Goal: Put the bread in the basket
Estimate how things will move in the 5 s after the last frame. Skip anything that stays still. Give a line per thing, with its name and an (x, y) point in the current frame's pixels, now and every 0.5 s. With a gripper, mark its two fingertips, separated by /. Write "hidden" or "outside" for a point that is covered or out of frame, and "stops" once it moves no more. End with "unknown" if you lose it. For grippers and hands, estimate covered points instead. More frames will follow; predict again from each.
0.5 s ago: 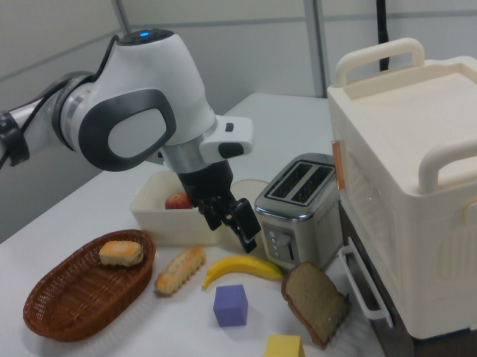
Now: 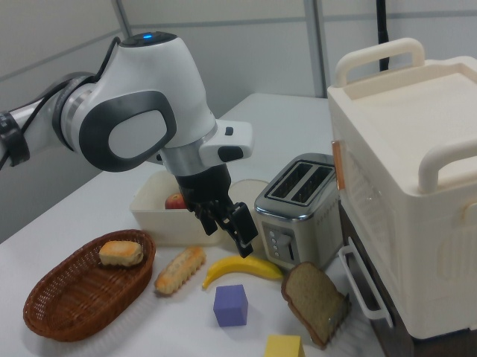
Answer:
long ridged bread roll: (180, 271) (180, 271) (180, 271) (180, 271) (181, 270) (181, 270) (181, 270) (181, 270) (180, 270) (183, 265) (190, 251)
gripper: (247, 253)/(215, 233) (247, 254)/(215, 234) (225, 274)/(193, 256) (208, 282)/(186, 260) (174, 260)/(156, 239) (185, 273)/(167, 253) (195, 269)/(178, 250) (189, 272)/(172, 252) (187, 277)/(172, 260) (185, 272)/(178, 266) (196, 254)/(191, 249)

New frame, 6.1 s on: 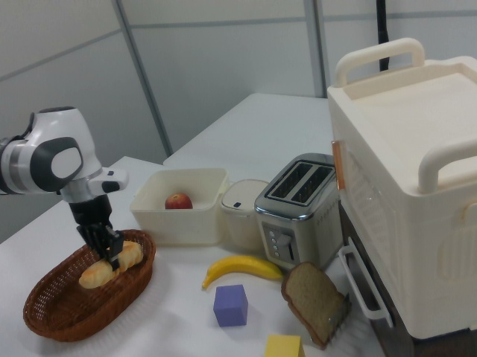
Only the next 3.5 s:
long ridged bread roll: (108, 268) (81, 275) (68, 285) (61, 296) (55, 306) stops
gripper: (116, 268)/(110, 266) (82, 278)/(77, 278) (82, 278)/(65, 279) (86, 273)/(58, 275) (128, 244)/(107, 237) (219, 238)/(195, 223) (229, 237)/(205, 213) (219, 230)/(194, 208)

